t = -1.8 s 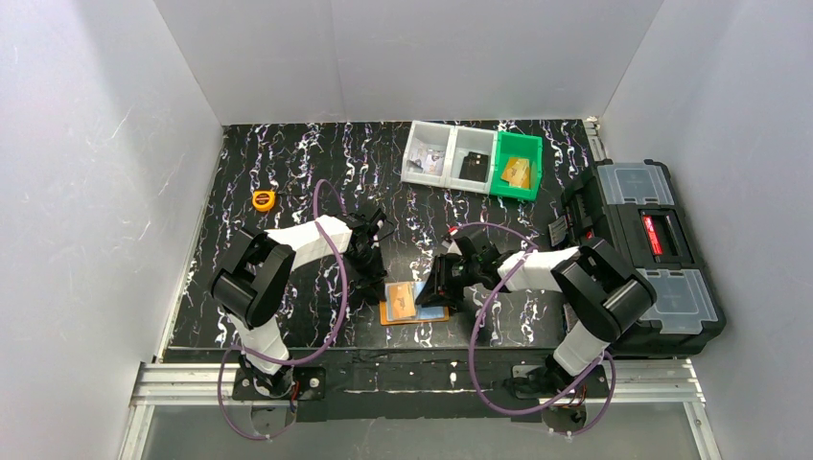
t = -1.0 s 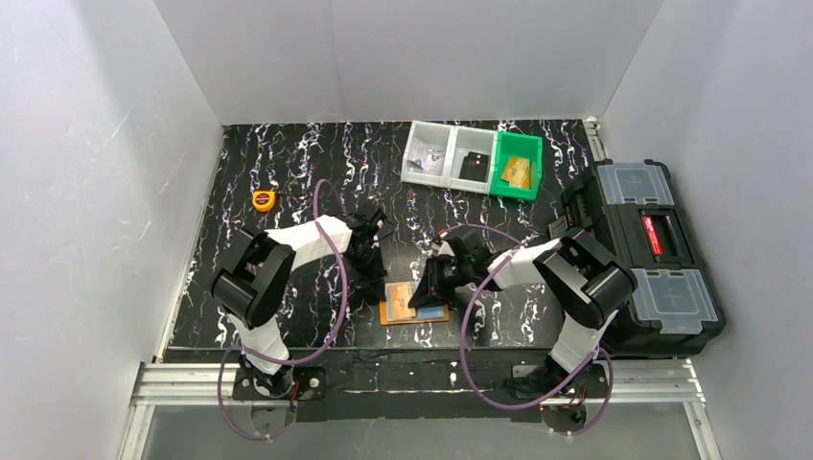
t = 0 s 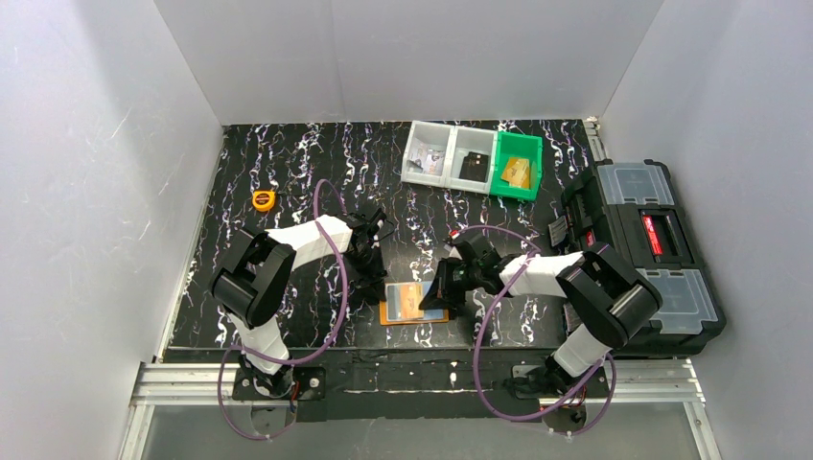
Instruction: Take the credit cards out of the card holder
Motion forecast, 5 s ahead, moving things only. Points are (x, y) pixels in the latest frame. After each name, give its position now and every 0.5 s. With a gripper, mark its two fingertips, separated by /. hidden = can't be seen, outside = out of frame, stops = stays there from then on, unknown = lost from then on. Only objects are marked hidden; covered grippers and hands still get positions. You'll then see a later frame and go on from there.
gold credit card: (413, 301) (422, 300) (432, 300) (432, 277) (424, 259) (419, 253) (422, 243) (424, 233) (458, 195) (495, 179) (517, 175)
robot's left gripper: (384, 300)/(384, 300) (384, 300)/(384, 300) (385, 299)/(386, 298) (387, 268)/(406, 264) (403, 246)/(417, 237) (419, 238)/(419, 238) (425, 222)/(425, 222) (416, 233)/(428, 214) (380, 242)/(407, 228) (367, 250)/(398, 239) (365, 250)/(396, 240)
robot's right gripper: (422, 306)/(422, 307) (429, 306)/(429, 306) (439, 304)/(439, 304) (439, 278)/(439, 278) (432, 261)/(432, 261) (428, 256)/(429, 256) (422, 236)/(425, 245) (424, 238)/(424, 238) (462, 192)/(462, 192) (513, 175)/(513, 175) (512, 164)/(512, 164)

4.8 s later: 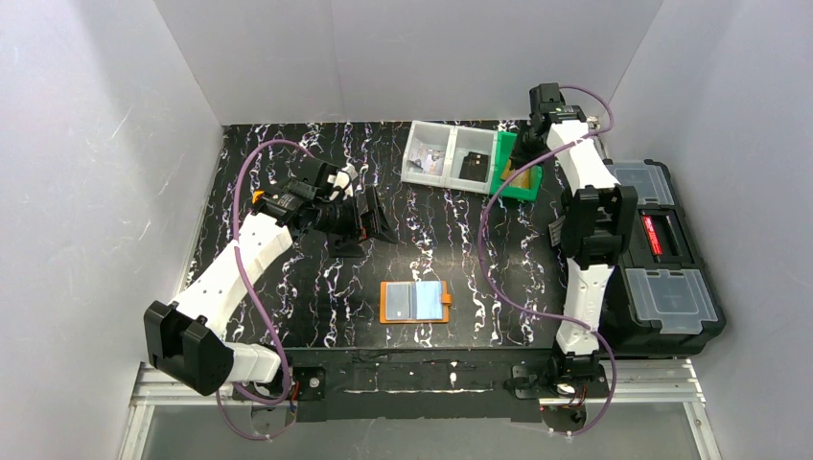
robot's left gripper: (367, 251)/(397, 240) (364, 251)/(395, 240) (364, 250)/(395, 239) (356, 259)/(388, 249) (341, 274)/(375, 263) (337, 276)/(372, 265) (338, 279)/(372, 266) (338, 283)/(371, 270) (350, 292)/(378, 280) (377, 301)/(387, 297) (382, 305)/(391, 302)
robot's right gripper: (512, 168)/(512, 168) (511, 162)/(518, 165) (506, 144)/(527, 156) (459, 205)/(490, 219) (412, 289)/(437, 295) (391, 296)/(412, 298) (390, 304)/(411, 304) (400, 306)/(409, 306) (405, 309)/(405, 309) stops

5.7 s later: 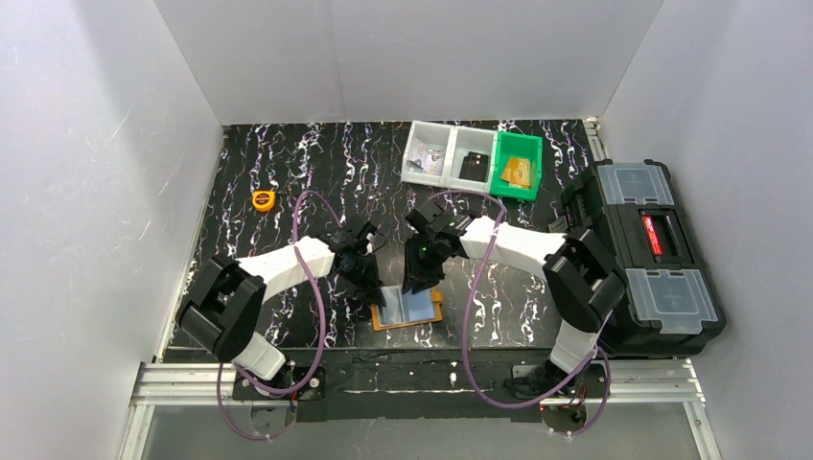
robot's left gripper: (385, 305)/(385, 305) (387, 299)/(387, 299) (391, 293)/(393, 293) (399, 289)/(418, 283) (409, 287)/(432, 278) (410, 289)/(432, 280) (410, 283)/(434, 275) (377, 276)/(402, 266) (359, 296)/(367, 293) (372, 296)/(373, 296) (375, 304)/(375, 304)
robot's right gripper: (403, 290)/(413, 291) (432, 281)/(445, 283) (442, 301)/(452, 303) (437, 300)/(445, 302) (440, 303)/(448, 304) (444, 296)/(451, 298) (447, 287)/(457, 289) (425, 285)/(440, 286) (393, 298)/(406, 298) (390, 301)/(400, 301) (396, 307)/(404, 308)

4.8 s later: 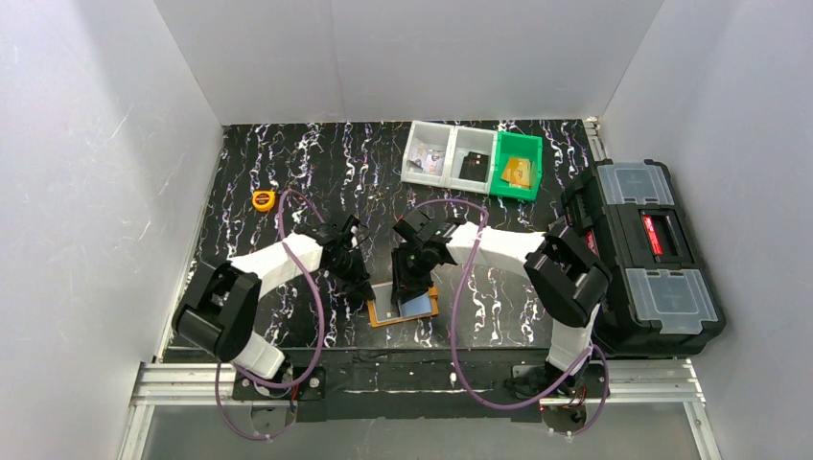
black credit card: (386, 302) (389, 304) (391, 305) (391, 306) (392, 306) (393, 305) (393, 305) (397, 304) (400, 304) stops
robot's right gripper: (391, 301)/(401, 302) (397, 307)/(404, 308) (399, 307)/(404, 309) (399, 310)/(401, 311) (403, 311)/(403, 311) (403, 306)/(407, 309) (401, 307)/(403, 309) (407, 306)/(407, 306) (406, 303)/(411, 307) (403, 302)/(405, 303) (414, 301)/(414, 301)

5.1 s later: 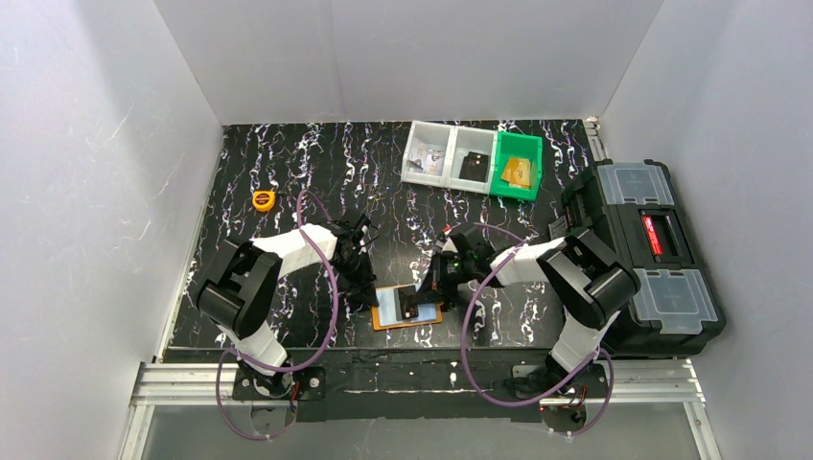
black credit card: (406, 302) (416, 300) (423, 296) (417, 280) (413, 267) (414, 261) (416, 256) (417, 250) (430, 228) (440, 212) (451, 196)
robot's left gripper: (377, 305)/(377, 305) (376, 304)/(376, 304) (378, 278)/(387, 275) (390, 270)/(405, 263) (405, 257)/(411, 252) (412, 246)/(412, 246) (416, 237)/(416, 237) (397, 251)/(417, 230) (374, 252)/(403, 237) (369, 255)/(398, 244) (366, 252)/(396, 243)
robot's right gripper: (414, 301)/(414, 301) (423, 297)/(423, 297) (428, 293)/(428, 293) (425, 277)/(425, 277) (418, 262)/(418, 262) (415, 255)/(419, 264) (412, 252)/(413, 255) (416, 247)/(416, 247) (448, 177)/(448, 177) (468, 149)/(468, 149) (471, 153)/(471, 153)

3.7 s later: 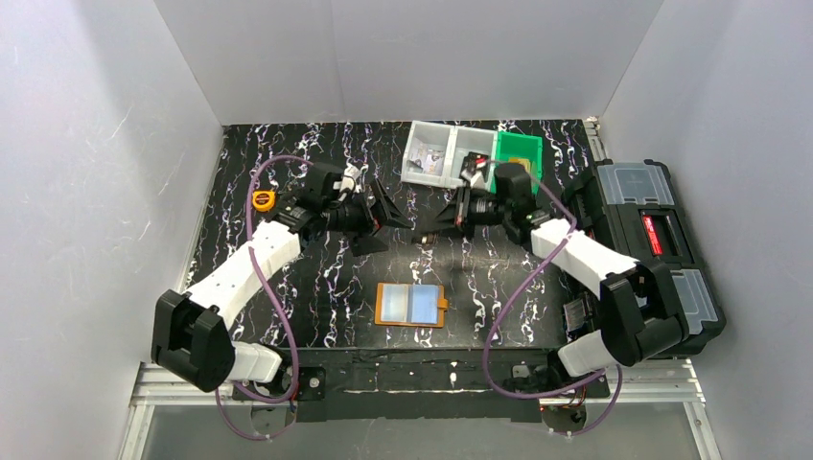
black credit card: (424, 236) (435, 220) (446, 204) (456, 188) (467, 172) (471, 165) stops
robot's left gripper: (389, 245)/(412, 226) (372, 255)/(401, 241) (368, 254)/(398, 244) (365, 253)/(396, 244) (365, 253)/(396, 244) (361, 253)/(393, 244) (339, 268)/(374, 256) (312, 270)/(346, 253) (302, 274)/(336, 255) (308, 279)/(342, 259) (332, 294)/(363, 276)
robot's right gripper: (423, 228)/(423, 228) (455, 170)/(455, 170) (470, 148)/(470, 148) (470, 154)/(471, 154) (465, 146)/(478, 156) (464, 143)/(490, 161) (421, 243)/(452, 255) (383, 293)/(414, 293) (382, 304)/(408, 300) (389, 309)/(404, 305) (399, 310)/(401, 310)

